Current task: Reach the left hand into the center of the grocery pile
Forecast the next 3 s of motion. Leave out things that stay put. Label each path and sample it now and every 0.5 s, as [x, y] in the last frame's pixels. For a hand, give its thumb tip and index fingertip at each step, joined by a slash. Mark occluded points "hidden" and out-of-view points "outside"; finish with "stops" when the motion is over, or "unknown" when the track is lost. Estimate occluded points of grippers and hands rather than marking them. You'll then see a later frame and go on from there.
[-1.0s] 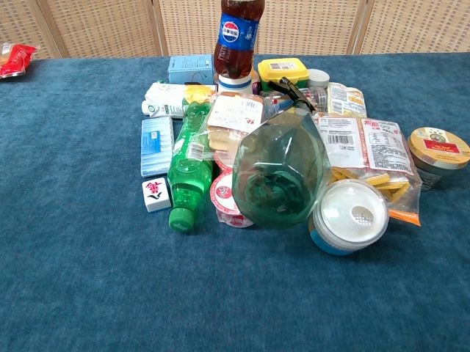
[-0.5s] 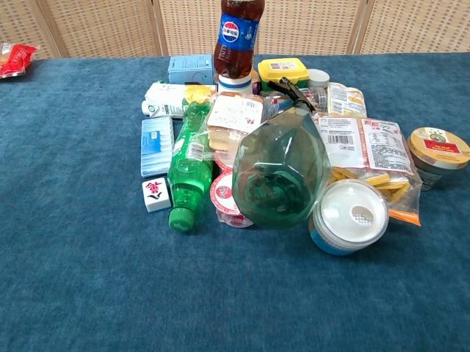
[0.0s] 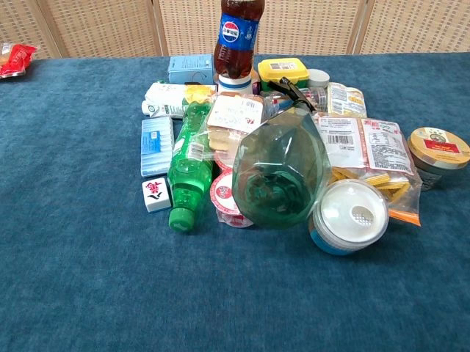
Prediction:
Pepsi bottle with blue label: [239, 36] [239, 36] [239, 36] [239, 36] [239, 36] [237, 34] [229, 28]
left robot hand: outside outside [152, 37]/[153, 7] [216, 29]/[208, 0] [246, 23]/[238, 0] [260, 19]/[253, 1] [253, 8]/[253, 0]

